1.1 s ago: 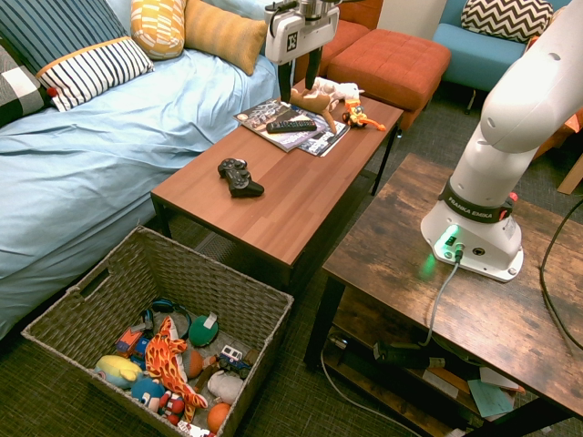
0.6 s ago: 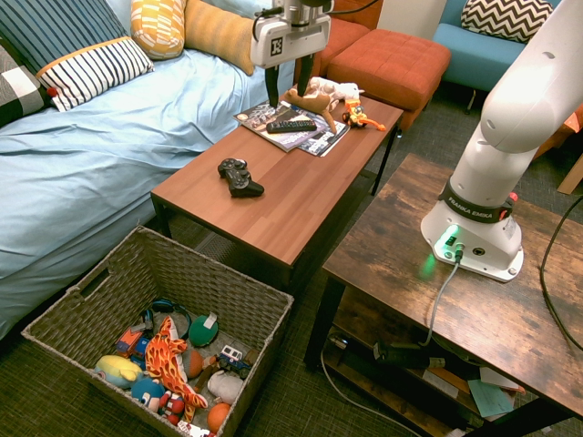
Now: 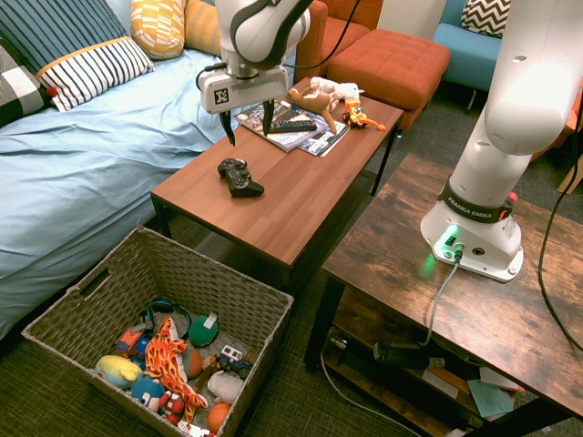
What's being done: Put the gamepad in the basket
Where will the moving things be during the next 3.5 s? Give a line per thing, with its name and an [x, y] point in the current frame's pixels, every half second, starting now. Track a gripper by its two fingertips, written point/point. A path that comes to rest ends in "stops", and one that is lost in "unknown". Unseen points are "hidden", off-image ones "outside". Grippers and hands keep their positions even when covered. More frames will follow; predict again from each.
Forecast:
black gamepad: [240, 178] [240, 178] [240, 178] [239, 178] [236, 181] [214, 217] [193, 252] [179, 276]
gripper: [264, 132]/[235, 141] [253, 152]/[226, 161] [251, 168]/[225, 178] [250, 172]/[223, 181] [243, 173]/[226, 178] [213, 152]/[196, 161] [177, 218]/[160, 235] [176, 270]/[163, 289]

